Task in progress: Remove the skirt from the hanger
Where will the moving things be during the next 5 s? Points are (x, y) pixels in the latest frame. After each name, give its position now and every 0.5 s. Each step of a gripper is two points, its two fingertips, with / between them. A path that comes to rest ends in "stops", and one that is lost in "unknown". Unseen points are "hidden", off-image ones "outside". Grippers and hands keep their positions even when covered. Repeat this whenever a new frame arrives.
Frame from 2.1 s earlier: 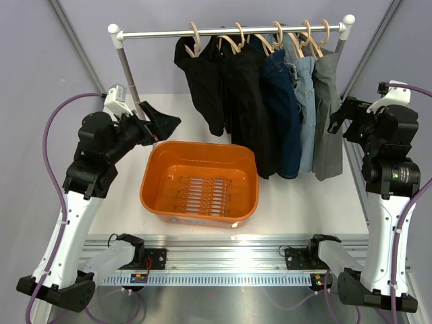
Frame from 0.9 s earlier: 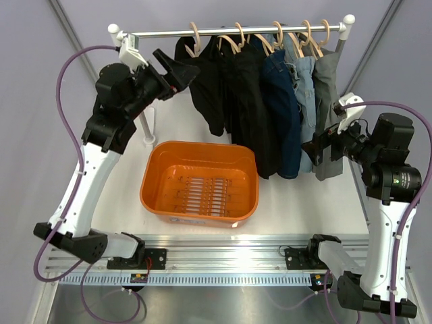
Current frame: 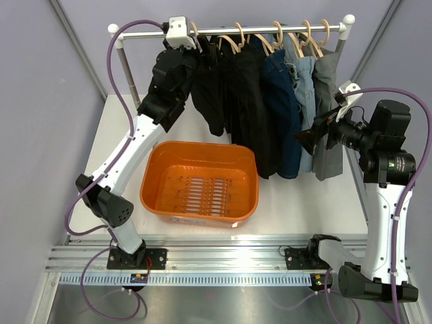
short black skirt: (204, 82) (204, 82) (200, 84) (191, 90) (181, 102) (169, 136) (194, 167) (208, 167) (212, 165) (211, 163) (230, 165)
beige plastic hanger: (198, 64) (198, 64) (195, 66) (188, 72) (181, 84) (170, 122) (194, 147) (211, 146) (213, 144) (213, 144) (226, 149)
robot's left gripper: (192, 46)/(212, 45) (193, 48)/(208, 47) (198, 45)/(200, 45) (188, 35)/(190, 35) (190, 64)/(192, 65) (178, 98)/(180, 99) (203, 125)/(204, 126) (228, 125)/(229, 126) (229, 123)/(230, 124) (227, 124)/(227, 125) (228, 134)/(228, 136)
robot's right gripper: (294, 134)/(314, 119) (293, 132)/(313, 116) (294, 132)/(313, 116) (293, 132)/(313, 116) (289, 138)/(306, 121) (262, 142)/(273, 127) (246, 122)/(259, 108) (262, 132)/(280, 121) (270, 132)/(281, 126) (280, 123)/(280, 123) (299, 118)/(299, 118)

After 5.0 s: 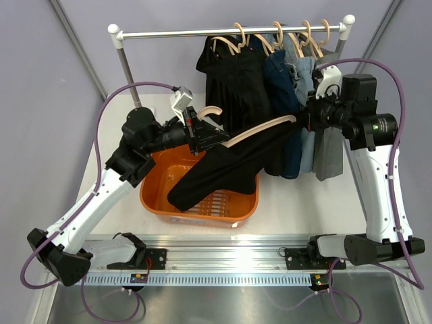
short black skirt: (230, 165) (233, 160) (238, 156) (254, 156) (256, 164) (252, 170) (249, 176) (255, 177) (252, 172) (262, 175) (263, 177)
beige plastic hanger: (226, 149) (238, 140) (254, 126) (271, 122) (272, 132) (272, 143) (272, 153) (279, 156) (290, 156) (301, 161) (307, 166)
robot's left gripper: (228, 134)/(228, 136) (229, 128)/(229, 129) (243, 101)/(243, 101) (255, 95)/(256, 96) (263, 112)/(263, 112) (263, 122)/(264, 123) (270, 133)/(271, 134) (287, 131)/(288, 132) (308, 129)/(308, 130) (316, 135)/(317, 136) (287, 115)/(295, 126)
robot's right gripper: (299, 118)/(299, 118) (297, 130)/(297, 130) (290, 131)/(290, 131) (292, 134)/(292, 134) (303, 151)/(305, 149) (302, 165)/(317, 148) (306, 148)/(319, 121) (297, 153)/(301, 126) (307, 144)/(308, 139) (322, 150)/(324, 146) (330, 159)/(331, 154)

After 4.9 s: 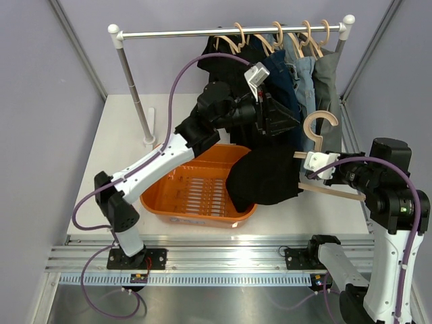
short black skirt: (263, 177) (263, 178) (265, 174) (243, 160) (222, 142) (188, 125) (204, 132) (228, 152) (275, 201) (284, 222) (284, 222)
beige plastic hanger: (306, 166) (307, 169) (308, 164) (311, 161) (315, 150) (320, 139) (322, 127) (324, 108) (323, 102) (312, 118) (304, 135)
robot's left gripper: (293, 114)/(299, 122) (243, 144)/(254, 167) (245, 162)/(247, 167) (216, 134)/(216, 134) (210, 114)/(210, 115) (195, 93)/(196, 93) (194, 91)/(194, 91) (248, 118)/(248, 119) (283, 163)/(285, 174) (269, 138)/(275, 166) (219, 102)/(232, 131)
robot's right gripper: (329, 158)/(331, 153) (331, 161)/(333, 156) (332, 157)/(335, 152) (335, 156)/(337, 151) (335, 146)/(338, 141) (338, 136)/(341, 131) (337, 128)/(342, 124) (337, 108)/(342, 105) (335, 105)/(340, 103) (327, 112)/(331, 108) (316, 129)/(318, 124)

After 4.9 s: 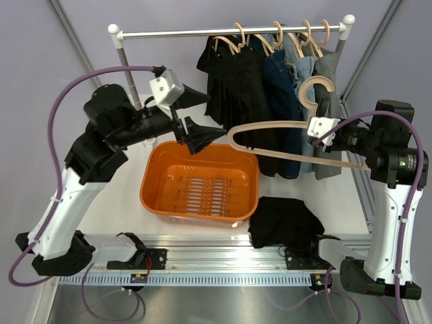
beige plastic hanger: (305, 135) (295, 138) (284, 140) (276, 142) (275, 143) (275, 144) (274, 147) (273, 151) (255, 139) (235, 127) (185, 103)
robot's left gripper: (213, 99)/(227, 130) (242, 134)/(249, 158) (247, 148)/(250, 159) (242, 144)/(245, 153) (235, 139)/(241, 158) (237, 148)/(240, 156) (232, 140)/(238, 160) (238, 156)/(239, 162) (237, 158)/(237, 159) (216, 157)/(216, 158) (168, 129)/(169, 130)
robot's right gripper: (319, 127)/(321, 122) (294, 136)/(294, 131) (288, 128)/(288, 123) (285, 131)/(285, 126) (284, 133)/(285, 127) (285, 134)/(285, 129) (284, 136)/(284, 131) (283, 140)/(283, 135) (282, 141)/(282, 135) (280, 133)/(290, 99) (299, 84)/(330, 53)

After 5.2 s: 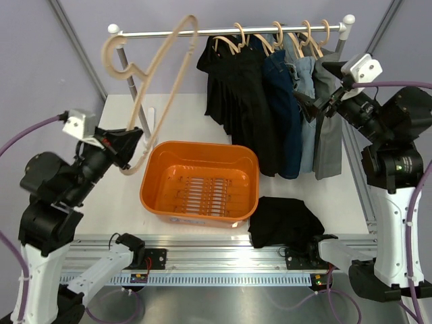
short black skirt: (284, 222) (284, 222) (284, 222) (284, 222) (284, 222) (284, 222) (283, 218) (276, 194) (270, 169) (215, 144) (216, 174)
beige plastic hanger: (153, 89) (136, 101) (143, 87) (148, 80) (152, 76) (154, 73) (149, 76) (151, 75) (152, 74) (149, 77) (149, 76)
robot's left gripper: (142, 128)/(143, 128) (136, 130)/(137, 130) (142, 108)/(142, 108) (148, 89)/(149, 88) (143, 91)/(154, 89) (121, 114)/(147, 109) (121, 142)/(146, 137) (127, 141)/(151, 137) (132, 135)/(156, 134) (140, 138)/(162, 142) (142, 138)/(164, 145)
robot's right gripper: (294, 90)/(322, 64) (285, 106)/(309, 82) (282, 117)/(304, 93) (279, 134)/(297, 109) (275, 168)/(283, 141) (281, 217)/(279, 192) (289, 234)/(283, 215) (286, 211)/(286, 211) (279, 142)/(279, 142) (225, 110)/(225, 110) (229, 163)/(231, 148)

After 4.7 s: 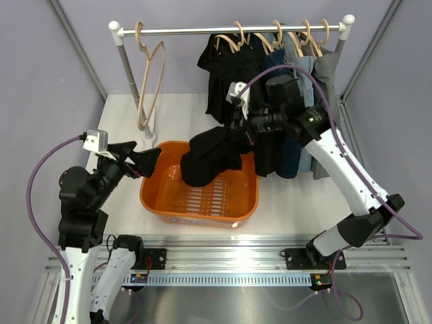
short black skirt: (213, 155) (219, 192) stops
black pleated skirt: (244, 100) (244, 100) (241, 97) (239, 94) (236, 91) (236, 90) (235, 90) (235, 91) (237, 98) (252, 113) (271, 131)
beige plastic hanger: (241, 65) (241, 65) (239, 63) (237, 62) (236, 60) (236, 59) (236, 59) (237, 59) (240, 63) (252, 78) (268, 99)
robot's left gripper: (136, 142)/(159, 147) (153, 130)/(171, 138) (186, 135)/(201, 145) (184, 134)/(200, 143) (184, 134)/(200, 143) (184, 134)/(200, 143) (184, 134)/(200, 143) (184, 134)/(200, 143) (184, 130)/(201, 137) (181, 125)/(199, 128) (193, 112)/(211, 113)
robot's right gripper: (224, 138)/(224, 137) (232, 144)/(236, 122) (246, 70)/(265, 60) (235, 72)/(250, 69) (233, 72)/(252, 67) (233, 78)/(252, 70) (241, 77)/(244, 75) (245, 72)/(248, 70) (249, 81)/(252, 79) (254, 89)/(256, 87) (283, 114)/(286, 111)

